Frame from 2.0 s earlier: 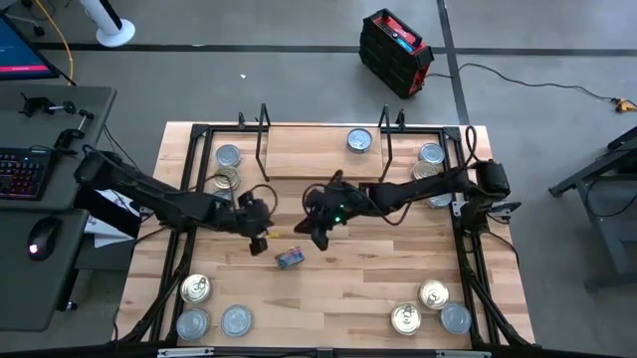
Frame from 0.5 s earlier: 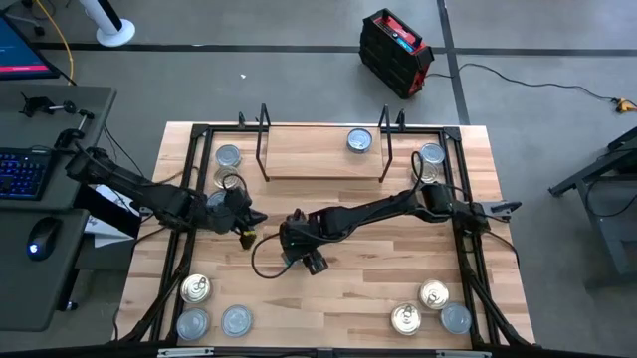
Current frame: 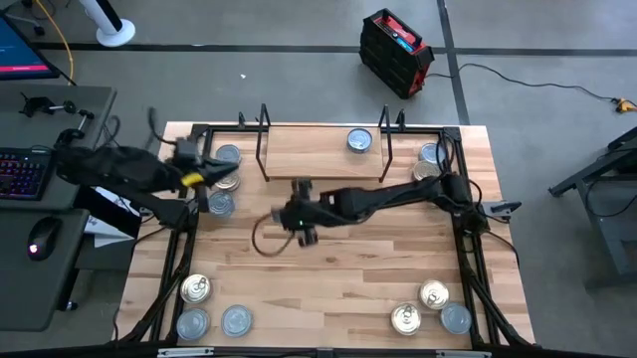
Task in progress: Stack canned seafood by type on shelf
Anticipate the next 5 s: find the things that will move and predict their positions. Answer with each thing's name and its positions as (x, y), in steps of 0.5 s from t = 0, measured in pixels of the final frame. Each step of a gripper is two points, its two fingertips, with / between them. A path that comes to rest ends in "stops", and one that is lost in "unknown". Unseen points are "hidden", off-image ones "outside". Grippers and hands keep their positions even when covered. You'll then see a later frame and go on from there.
robot's left gripper: (239, 164)/(239, 164) (232, 153)/(232, 153) stops
robot's right gripper: (289, 213)/(288, 201) (292, 157)/(292, 147) (289, 159)/(288, 148) (287, 161)/(287, 149) (284, 166)/(284, 153) (290, 170)/(289, 150) (296, 173)/(295, 152) (286, 186)/(296, 168) (285, 187)/(294, 171) (284, 182)/(285, 182) (284, 175)/(284, 175)

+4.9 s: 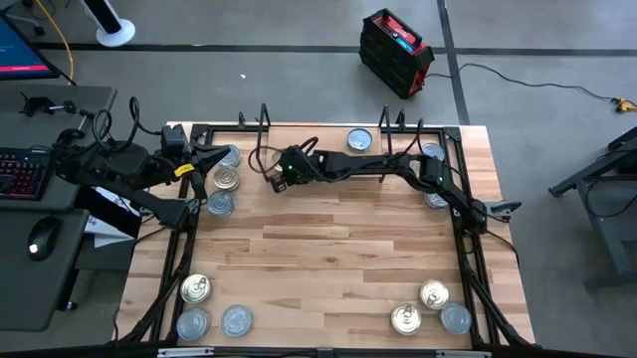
gold-lidded seafood can: (283, 160) (283, 152) (283, 145) stops
robot's left gripper: (230, 148)/(230, 148) (230, 147)/(230, 147) (230, 147)/(230, 147) (230, 147)/(230, 147) (230, 147)/(230, 147) (230, 147)/(230, 147) (230, 149)/(230, 149) (246, 206)/(246, 206) (228, 258)/(228, 258) (201, 278)/(201, 279) (200, 288)/(200, 288)
robot's right gripper: (283, 176)/(283, 176) (282, 162)/(282, 162) (278, 148)/(278, 148) (292, 146)/(292, 146) (303, 140)/(303, 140) (297, 141)/(297, 141) (303, 133)/(303, 133) (328, 126)/(328, 126) (347, 154)/(347, 154) (382, 214)/(382, 214) (392, 239)/(392, 239)

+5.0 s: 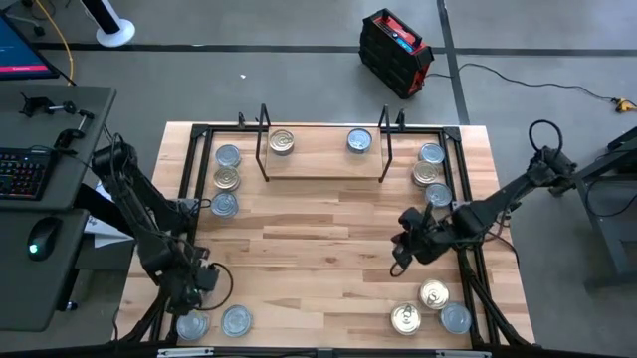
gold-lidded seafood can: (196, 288) hidden (271, 270) (271, 270) (271, 270) (280, 268) (291, 266) (301, 265) (311, 264) (320, 264) (320, 264)
robot's left gripper: (200, 288)/(200, 288) (246, 278)/(246, 278) (319, 237)/(319, 237) (258, 267)/(258, 267) (253, 271)/(253, 271) (292, 268)/(292, 268) (266, 257)/(266, 257) (276, 272)/(276, 272) (302, 262)/(302, 262) (307, 264)/(307, 264) (309, 268)/(309, 268)
robot's right gripper: (392, 239)/(392, 239) (395, 249)/(395, 249) (380, 245)/(380, 245) (346, 262)/(346, 262) (328, 267)/(328, 267) (341, 265)/(341, 265) (342, 265)/(342, 265) (331, 268)/(331, 268) (340, 266)/(340, 266) stops

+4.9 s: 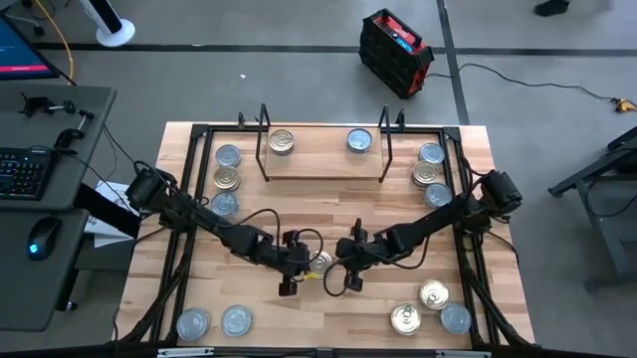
gold-lidded seafood can: (320, 264) (320, 264) (312, 265) (311, 269) (311, 271) hidden hidden hidden hidden hidden (285, 161)
robot's left gripper: (309, 269)/(309, 269) (308, 265)/(308, 265) (304, 264)/(304, 264) (301, 260)/(301, 260) (285, 240)/(285, 240) (278, 251)/(278, 251) (271, 228)/(271, 228) (240, 173)/(240, 173) (216, 150)/(216, 150) stops
robot's right gripper: (337, 263)/(337, 263) (334, 258)/(334, 258) (322, 261)/(322, 261) (313, 262)/(313, 262) (311, 261)/(311, 259) (320, 273)/(310, 254) (324, 271)/(313, 254) (305, 234)/(302, 222) (289, 176)/(290, 166) (282, 167)/(282, 158) (286, 166)/(286, 156)

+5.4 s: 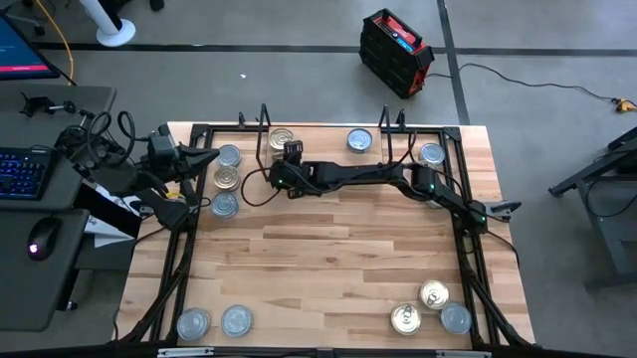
gold-lidded seafood can: (433, 294) (433, 294) (433, 294) (433, 294) (433, 294) (433, 294) (433, 294) (433, 294) hidden hidden (360, 251)
robot's left gripper: (220, 151)/(220, 151) (220, 151)/(220, 151) (220, 151)/(220, 151) (220, 151)/(220, 151) (221, 152)/(221, 152) (275, 208)/(275, 208) (301, 223)/(301, 223) (345, 251)/(345, 251) (354, 249)/(354, 249) (343, 250)/(343, 250) (325, 253)/(325, 253)
robot's right gripper: (286, 167)/(286, 156) (287, 174)/(288, 154) (283, 175)/(287, 155) (283, 177)/(287, 157) (304, 183)/(304, 182) (330, 214)/(330, 214) (385, 272)/(385, 272) (418, 297)/(418, 297) (438, 295)/(438, 295) (408, 279)/(408, 279) (354, 247)/(354, 247)

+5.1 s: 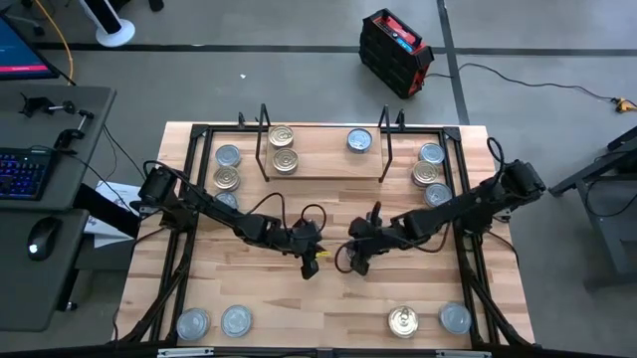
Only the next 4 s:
gold-lidded seafood can: (360, 251) (359, 252) (359, 252) (358, 252) (355, 254) (347, 256) (339, 258) stops
robot's left gripper: (327, 253)/(327, 253) (342, 240)/(342, 240) (347, 248)/(347, 248) (350, 245)/(350, 245) (347, 246)/(347, 246) (342, 250)/(342, 250) (334, 248)/(334, 248) (322, 238)/(322, 238) (304, 222)/(304, 222)
robot's right gripper: (346, 247)/(346, 247) (386, 260)/(386, 260) (384, 255)/(384, 255) (375, 248)/(375, 248) (369, 249)/(369, 249) (365, 246)/(365, 246) (356, 245)/(356, 245) (339, 241)/(339, 241) (342, 269)/(342, 247)

